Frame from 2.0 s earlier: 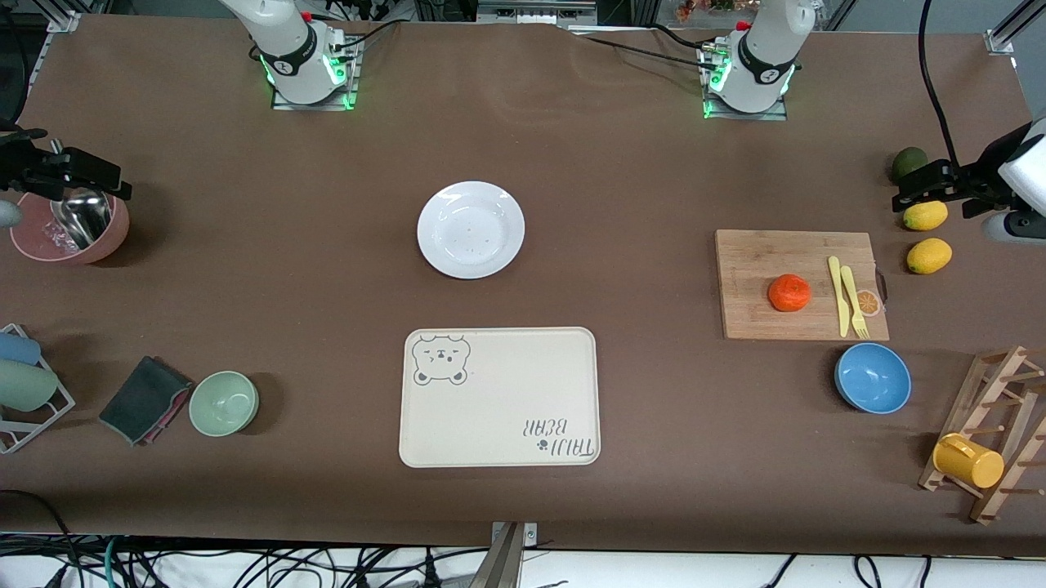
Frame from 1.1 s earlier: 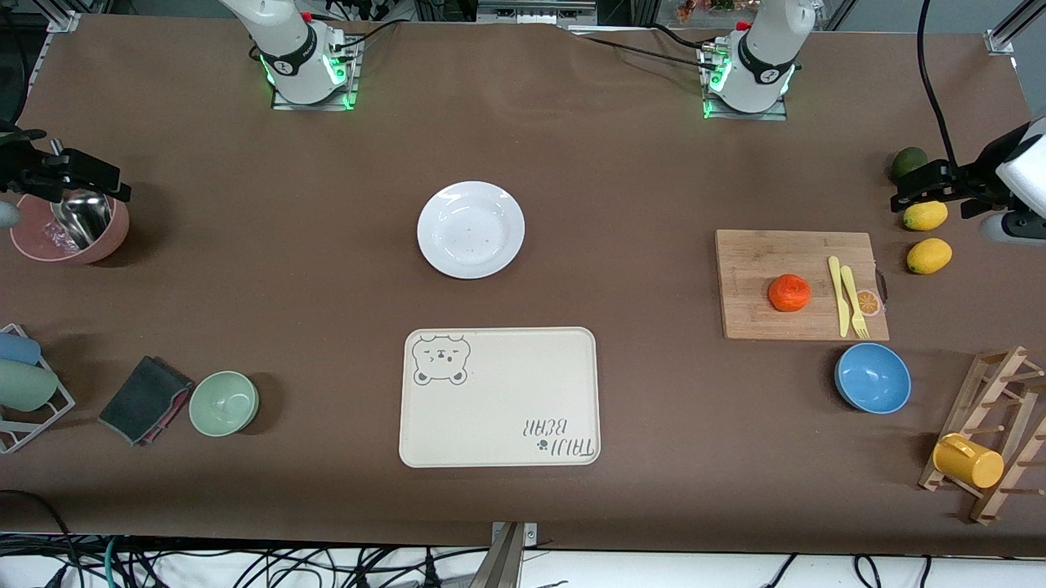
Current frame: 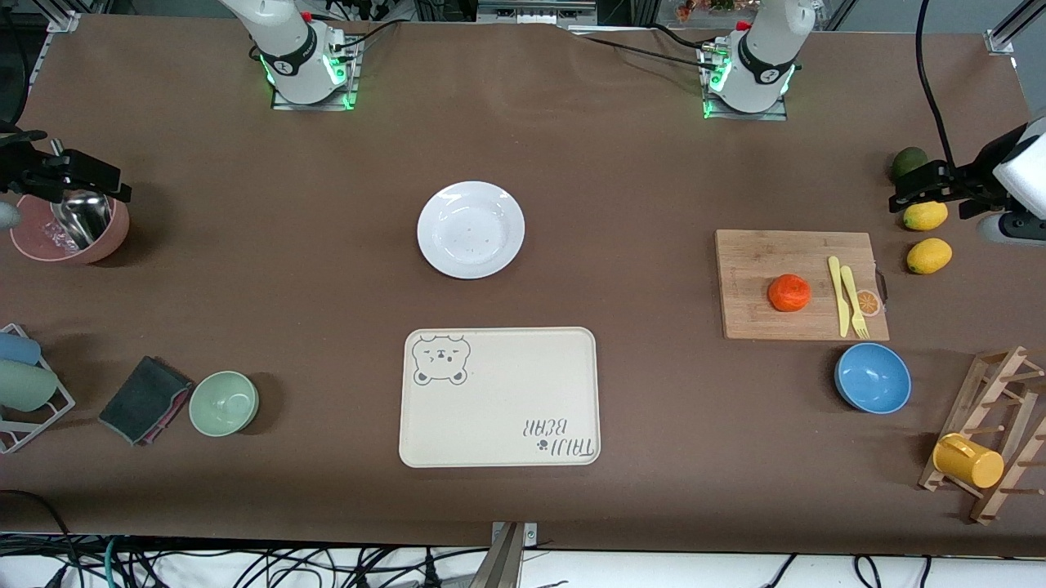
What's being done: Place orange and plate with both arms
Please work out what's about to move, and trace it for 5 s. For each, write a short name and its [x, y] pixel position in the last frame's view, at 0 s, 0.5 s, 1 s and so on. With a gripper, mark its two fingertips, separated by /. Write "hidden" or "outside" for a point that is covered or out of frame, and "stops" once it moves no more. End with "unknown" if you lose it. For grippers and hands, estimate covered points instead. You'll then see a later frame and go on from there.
robot's left gripper: [894, 205]/[958, 211] [888, 207]/[952, 213] [888, 207]/[952, 213] [888, 207]/[952, 213] [887, 207]/[952, 214] [887, 207]/[952, 214] [888, 207]/[952, 214] [868, 229]/[928, 234] [816, 290]/[865, 293] [790, 298]/[834, 300] [773, 289]/[815, 291]

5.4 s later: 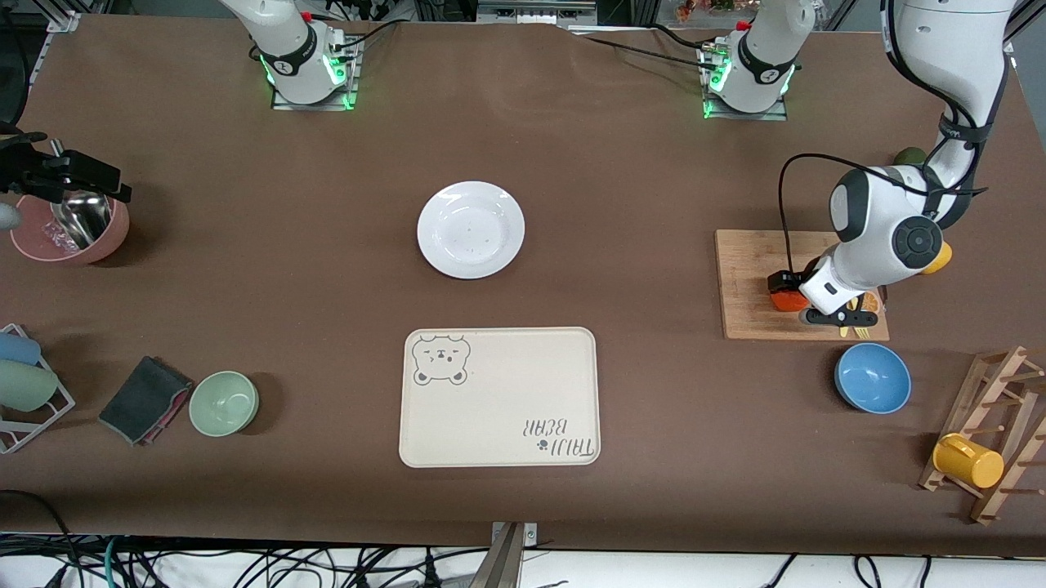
orange: [789, 292] [704, 292] [619, 291] [561, 266] [502, 242] [469, 226] [473, 225] stops
robot's left gripper: [773, 289]/[811, 291] [746, 301]/[779, 303] [603, 285]/[636, 282] [484, 246]/[516, 239] [455, 220]/[485, 214] [475, 239]/[517, 227] [650, 283]/[700, 275] [797, 311]/[849, 311] [873, 316]/[935, 310] [855, 259]/[911, 253] [891, 212]/[952, 206]
robot's right gripper: [65, 197]/[126, 196] [65, 197]/[126, 196] [65, 197]/[126, 196] [65, 198]/[126, 196] [54, 197]/[115, 198] [35, 195]/[94, 199] [57, 202]/[114, 205] [144, 242]/[196, 237] [255, 278]/[296, 272] [357, 269]/[390, 266] [400, 245]/[429, 242]

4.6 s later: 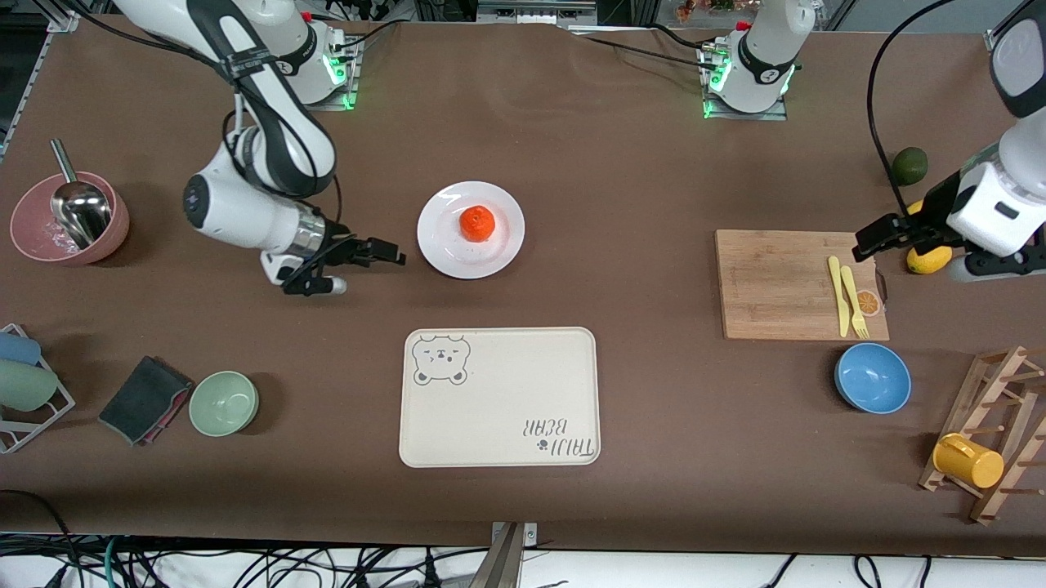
orange: [477, 224] [477, 224] [477, 224] [477, 224] [478, 228] [481, 252] [482, 278] [471, 360] [462, 430] [491, 403] [494, 392]
white plate: [471, 229] [471, 229] [471, 229] [471, 229] [471, 229] [474, 233] [474, 258] [464, 338] [455, 408] [465, 405] [469, 400]
robot's left gripper: [858, 254]/[915, 248] [887, 209]/[950, 205] [883, 206]/[949, 211] [881, 209]/[945, 211] [890, 210]/[956, 211] [887, 211]/[952, 212] stops
robot's right gripper: [371, 263]/[403, 260] [401, 243]/[430, 240] [408, 243]/[433, 240] [421, 243]/[438, 241] [428, 245]/[437, 243] [433, 244]/[435, 243] [429, 265]/[432, 264] [414, 335]/[416, 334] [405, 413]/[407, 413] [418, 408]/[419, 408] [417, 392]/[427, 392]

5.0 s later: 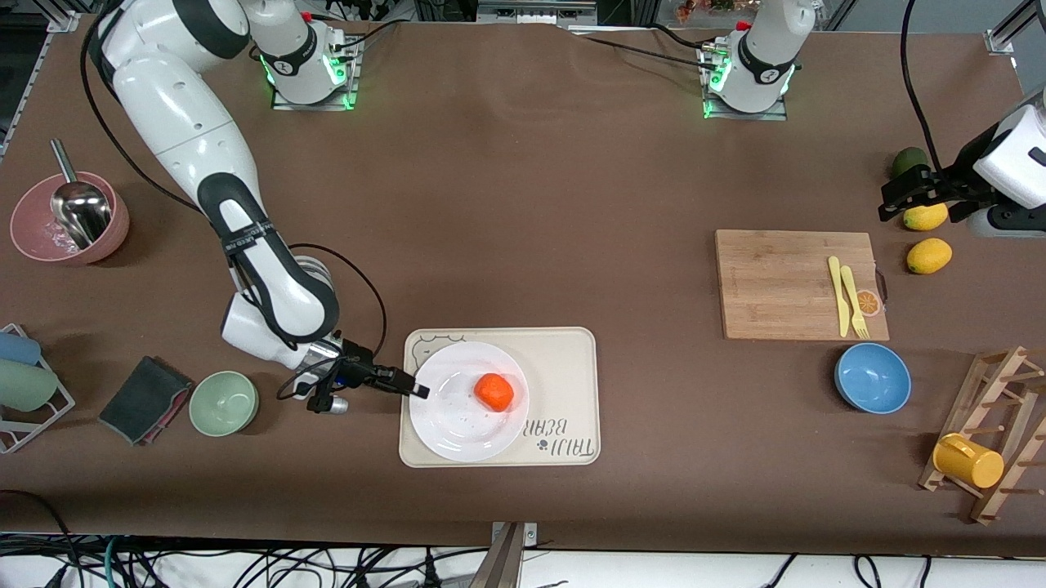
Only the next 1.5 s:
robot's right gripper: [418, 393]/[427, 393] [325, 354]/[348, 342] [213, 296]/[255, 287] [161, 253]/[211, 249]

